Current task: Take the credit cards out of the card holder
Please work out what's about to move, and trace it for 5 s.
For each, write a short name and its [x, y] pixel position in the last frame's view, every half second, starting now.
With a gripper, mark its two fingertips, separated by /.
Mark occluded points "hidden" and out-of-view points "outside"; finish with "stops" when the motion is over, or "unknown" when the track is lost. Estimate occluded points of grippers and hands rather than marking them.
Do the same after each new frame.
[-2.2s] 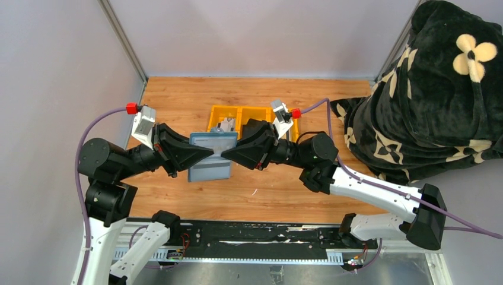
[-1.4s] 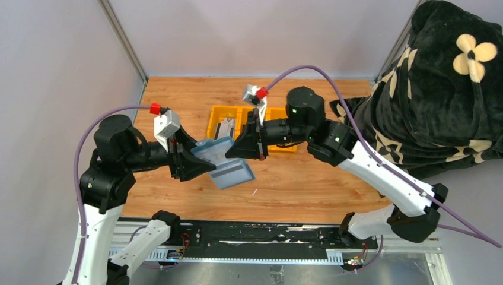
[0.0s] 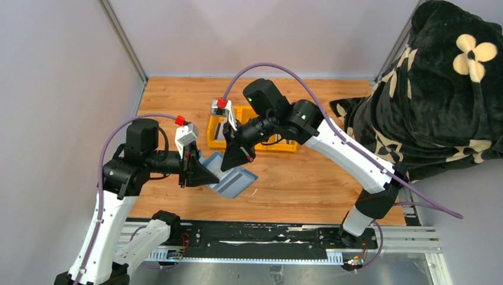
blue card holder: [227, 174] [222, 163] [225, 161] [228, 159] [229, 160] [225, 151] [223, 147] [223, 147] [225, 150] [226, 153] [220, 150]
silver VIP card: [215, 167] [218, 157] [219, 157] [220, 157] [221, 158] [216, 151] [216, 148] [218, 148] [222, 152] [228, 156] [246, 144]
robot's left gripper: [219, 176]/[220, 179] [222, 166]/[222, 166] [221, 156]/[222, 161] [220, 153]/[221, 160] [221, 156]/[221, 156] [218, 147]/[219, 147] [216, 142]/[217, 142] [219, 144]/[219, 145] [219, 148]/[219, 149] [218, 147]/[218, 148] [213, 144]/[214, 145]
robot's right gripper: [221, 168]/[221, 168] [230, 185]/[228, 170] [236, 171]/[236, 168] [241, 172]/[241, 169] [243, 175]/[242, 169] [258, 148]/[262, 133] [226, 163]/[228, 154] [224, 159]/[224, 153] [225, 159]/[225, 159] [231, 161]/[231, 161] [249, 151]/[249, 151]

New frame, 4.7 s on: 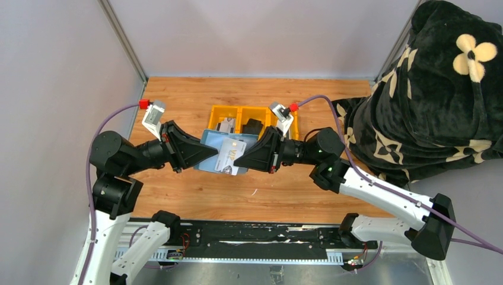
blue card holder: [225, 152] [218, 150] [218, 158] [218, 160] [219, 161] [219, 162] [219, 159] [221, 163] stops
silver VIP card: [230, 156] [254, 134] [240, 119] [231, 120] [224, 123] [225, 129] stops
robot's left gripper: [217, 147]/[217, 147] [211, 146]/[212, 147] [209, 156]/[210, 157] [208, 159]/[208, 160] [209, 160]/[209, 161] [208, 160]/[208, 161] [207, 157]/[207, 158] [208, 160]/[208, 162] stops
robot's right gripper: [234, 161]/[234, 161] [262, 138]/[262, 138] [242, 122]/[242, 122] [223, 120]/[223, 120] [223, 123]/[223, 123] [222, 118]/[230, 118] [240, 131]/[246, 124] [255, 168]/[251, 150] [246, 173]/[243, 161] [244, 172]/[241, 161] [244, 177]/[241, 165]

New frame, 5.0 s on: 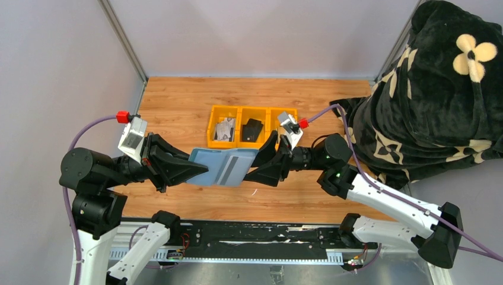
blue card holder: [222, 167] [222, 166] [222, 165] [222, 166] [220, 165] [218, 162] [214, 157] [207, 159] [218, 165] [221, 172] [220, 172]
grey card with black stripe: hidden hidden hidden hidden hidden hidden hidden [200, 161] [205, 164] [208, 170] [208, 171]
robot's left gripper: [208, 163]/[208, 164] [208, 162]/[208, 163] [208, 161]/[208, 162] [208, 161]/[208, 162] [208, 162]/[208, 163] [207, 154]/[208, 168] [201, 149]/[209, 176] [202, 153]/[206, 163] [202, 160]/[203, 163] [208, 162]/[208, 168] [211, 157]/[210, 171]
robot's right gripper: [244, 177]/[241, 165] [244, 178]/[243, 174] [242, 175]/[242, 173] [238, 172]/[236, 160] [217, 183]/[217, 164] [216, 160]/[217, 156] [220, 153]/[222, 150] [213, 156]/[216, 153] [219, 170]/[221, 166] [222, 180]/[223, 176] [223, 180]/[223, 176]

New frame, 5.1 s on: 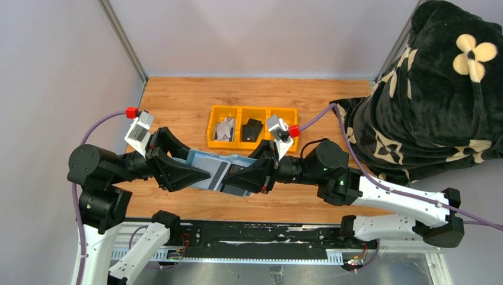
blue card holder: [220, 172] [222, 168] [224, 162] [221, 147] [218, 143] [221, 146] [220, 145] [217, 146] [213, 148] stops
grey card with black stripe: [207, 172] [209, 166] [211, 159] [211, 147] [209, 143] [213, 146] [212, 147] [212, 148] [213, 149] stops
robot's left gripper: [211, 157]/[210, 170] [212, 162]/[212, 165] [214, 159]/[214, 160] [214, 146]/[214, 147] [211, 142]/[212, 142] [217, 147]/[217, 147] [216, 146]/[216, 147] [214, 148]/[214, 149] [214, 150]/[215, 155] stops
robot's right gripper: [222, 180]/[222, 176] [224, 173]/[224, 170] [226, 168]/[226, 165] [250, 148]/[252, 138] [238, 148]/[240, 141] [226, 158]/[225, 152] [225, 157]/[223, 151] [219, 155]/[218, 153] [216, 159]/[216, 159] [220, 160]/[220, 160] [223, 161]/[222, 159]

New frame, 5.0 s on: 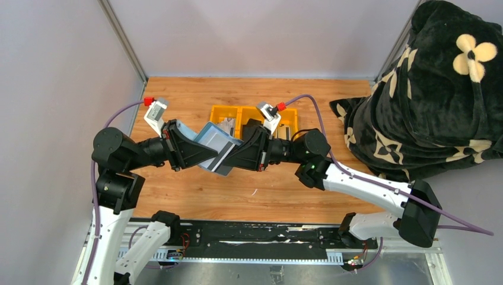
blue card holder: [212, 148] [210, 145] [211, 145] [212, 145] [212, 144] [207, 143] [205, 142] [204, 141] [202, 139] [206, 140] [207, 141]
grey card with black stripe: [216, 150] [213, 147] [215, 148] [217, 148] [219, 148] [218, 149] [215, 147] [214, 145] [212, 143] [217, 147] [228, 144]
robot's left gripper: [217, 151]/[217, 152] [216, 147]/[216, 149] [214, 150]/[215, 151] [215, 148]/[216, 150] [215, 146]/[216, 148] [213, 146]/[214, 148] [209, 142]/[210, 144] [209, 142]/[209, 143] stops
robot's right gripper: [222, 160]/[222, 159] [220, 159]/[219, 155] [217, 153]/[217, 153] [222, 152]/[222, 152] [227, 153]/[227, 153] [227, 155]/[225, 153] [224, 153]/[221, 151] [221, 151]/[218, 148] [214, 154]/[212, 152] [216, 156]/[216, 156] [236, 153]/[236, 153]

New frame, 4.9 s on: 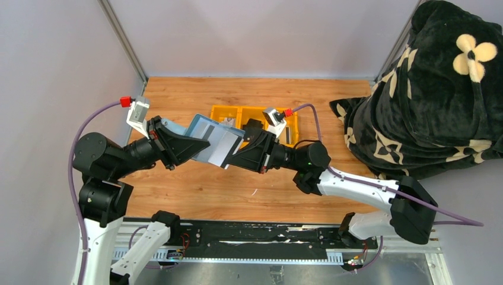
blue card holder: [208, 141] [203, 141] [200, 147] [202, 150] [203, 152] [202, 150] [200, 145] [200, 141] [202, 140] [211, 163] [211, 194]
grey card with black stripe: [224, 149] [239, 130] [231, 124] [226, 124] [224, 127] stops
robot's left gripper: [209, 139]/[209, 140] [201, 137]/[202, 138] [199, 145]/[200, 147] [202, 149]/[203, 151] [201, 151]/[202, 153] [200, 150]/[201, 152] [197, 139]/[198, 141] [198, 138]/[199, 140] [192, 132]/[205, 151] [179, 128]/[198, 159] [207, 163]/[211, 190]
robot's right gripper: [226, 158]/[226, 158] [255, 138]/[255, 138] [233, 131]/[233, 131] [223, 125]/[223, 125] [221, 126]/[226, 126] [225, 113]/[235, 112] [239, 153]/[239, 143] [223, 166]/[216, 150] [222, 154]/[222, 154] [234, 167]/[234, 166] [229, 189]/[229, 188]

